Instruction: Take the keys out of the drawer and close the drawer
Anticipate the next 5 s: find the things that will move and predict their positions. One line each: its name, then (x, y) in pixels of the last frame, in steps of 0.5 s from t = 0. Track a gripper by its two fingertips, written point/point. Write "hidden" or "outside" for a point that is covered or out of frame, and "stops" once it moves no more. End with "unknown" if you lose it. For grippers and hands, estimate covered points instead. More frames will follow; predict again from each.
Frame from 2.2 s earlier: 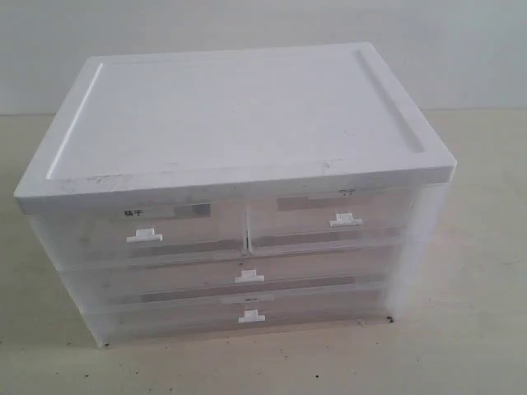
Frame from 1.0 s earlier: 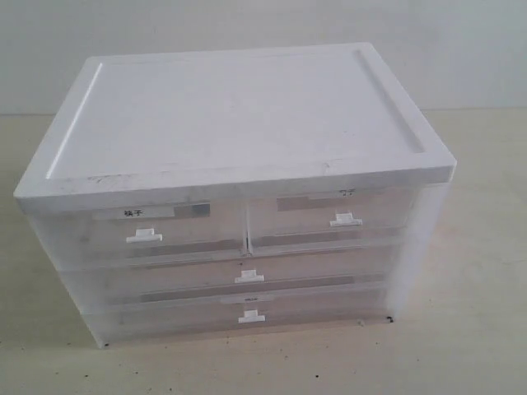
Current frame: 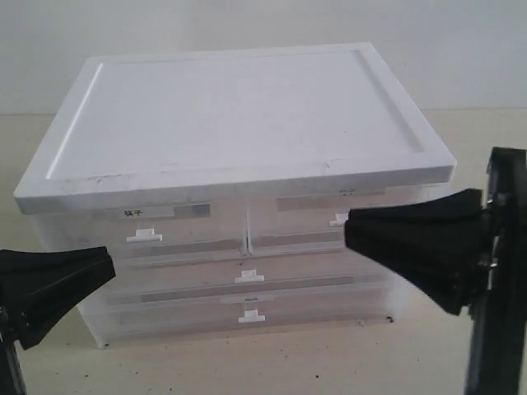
white plastic drawer cabinet: (237, 189) (237, 189) (237, 189) (237, 183) (237, 178) stops
wide clear plastic drawer: (243, 268) (243, 268) (243, 268) (244, 258) (245, 250) stops
robot's right gripper: (340, 237)/(340, 237) (295, 297)/(296, 277) (264, 308)/(261, 286) (254, 299)/(248, 260) (254, 272)/(253, 268) (286, 296)/(282, 275) (265, 282)/(263, 260) (279, 293)/(276, 273) (256, 295)/(255, 272) (282, 280)/(280, 260) (263, 282)/(261, 261)

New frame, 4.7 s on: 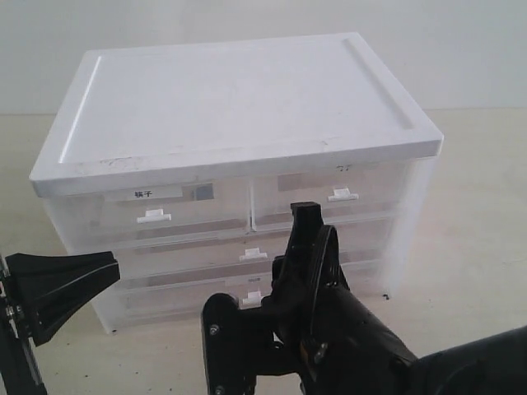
wide clear plastic drawer: (245, 249) (245, 249) (245, 249) (245, 249) (245, 249) (246, 254) (247, 266) (249, 281) (250, 290) stops
robot's left gripper: (116, 263)/(118, 267) (116, 263)/(118, 267) (117, 266)/(119, 270) (118, 268)/(120, 271) (118, 268)/(120, 272) (118, 268)/(121, 272) (118, 268)/(120, 271) (110, 251)/(112, 255) (108, 252)/(110, 256) (108, 252)/(110, 256) (110, 257)/(113, 261)
robot's right gripper: (281, 281)/(279, 261) (270, 275)/(269, 255) (230, 276)/(230, 254) (242, 277)/(241, 256) (254, 268)/(252, 248) (259, 252)/(259, 251) (259, 282)/(259, 281) (274, 300)/(274, 299) (292, 352)/(291, 351) (259, 317)/(261, 310) (240, 350)/(248, 256)

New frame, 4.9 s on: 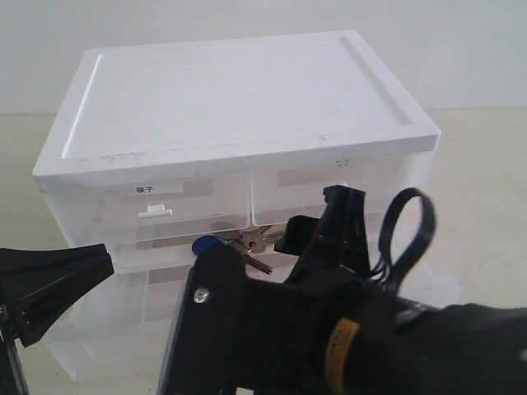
wide clear plastic drawer: (250, 290) (250, 290) (250, 291) (252, 304) (254, 316) (257, 326) (258, 323) stops
bunch of keys with blue fob: (240, 248) (240, 248) (240, 248) (241, 258) (241, 269) (243, 282) (245, 286) (245, 287) (245, 287) (245, 287) (239, 283)
robot's left gripper: (110, 256)/(112, 260) (112, 262)/(114, 266) (113, 263)/(115, 267) (102, 241)/(104, 244) (91, 227)/(94, 230) (91, 227)/(94, 230) (91, 227)/(94, 230) (94, 232)/(97, 235) (95, 233)/(98, 237) stops
robot's right gripper: (262, 347)/(277, 251) (221, 344)/(221, 247) (238, 325)/(238, 310) (235, 345)/(235, 339) (238, 366)/(237, 361) (245, 374)/(245, 370) outside/(243, 322) (204, 301)/(260, 233) (206, 302)/(262, 252) (211, 318)/(262, 270) (228, 311)/(252, 287)

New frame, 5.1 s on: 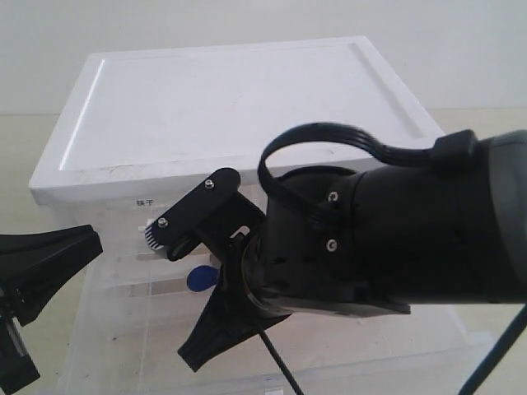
wide clear plastic drawer: (259, 319) (259, 319) (259, 319) (259, 319) (259, 319) (259, 319) (259, 319) (259, 319) (259, 318) (256, 309) (251, 295)
bunch of keys with blue fob: (238, 282) (236, 291) (236, 291) (234, 289) (239, 282) (245, 268) (242, 232) (264, 206) (275, 210) (279, 231) (283, 260)
robot's left gripper: (97, 236)/(99, 239) (97, 236)/(99, 239) (99, 241)/(102, 244) (100, 241)/(102, 244) (100, 241)/(102, 244) (100, 241)/(103, 245) (114, 268)/(116, 272) (146, 392)/outside outside (179, 337)/(181, 342) (181, 381)/(181, 388)
robot's right gripper: (243, 301)/(248, 295) (244, 277)/(244, 276) (205, 315)/(248, 268) (216, 307)/(242, 281) (214, 295)/(223, 283) (216, 263)/(226, 250) (209, 200)/(223, 186) (255, 178)/(270, 164) (262, 183)/(276, 169) (275, 194)/(289, 179) (279, 241)/(291, 225)

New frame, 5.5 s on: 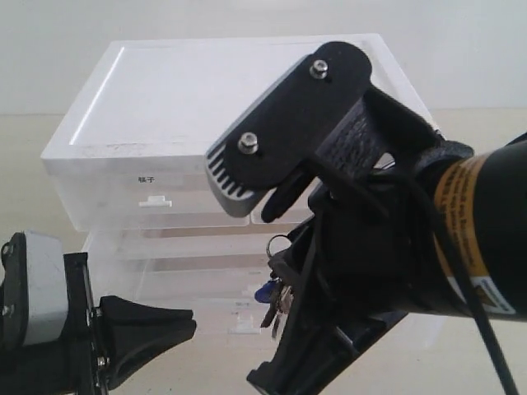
wide clear plastic drawer: (246, 281) (246, 258) (246, 256) (247, 244) (247, 239) stops
bunch of keys with blue fob: (287, 288) (272, 393) (269, 390) (269, 390) (269, 390) (269, 390) (269, 387) (269, 369) (269, 351) (269, 337) (269, 337)
robot's left gripper: (190, 322)/(191, 327) (169, 273)/(171, 276) (166, 288)/(168, 292) (173, 282)/(175, 285) (160, 246)/(162, 248) (218, 323)/(220, 327) outside outside outside (274, 361)/(275, 365) (255, 307)/(257, 312)
robot's right gripper: (282, 259)/(292, 245) (269, 252)/(269, 252) (280, 298)/(280, 298) (278, 308)/(278, 308) (278, 308)/(278, 308) (278, 308)/(278, 308) (348, 215)/(348, 215) (455, 158)/(455, 158) (462, 173)/(462, 173) (466, 186)/(466, 186) (490, 158)/(490, 158)

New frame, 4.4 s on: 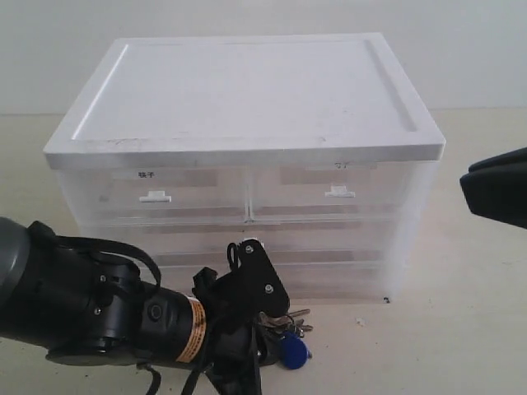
robot's left gripper: (273, 357)/(275, 361) (268, 328)/(270, 333) outside outside outside outside outside outside stops
robot's right gripper: (465, 185)/(465, 185) (474, 176)/(474, 176) outside stops

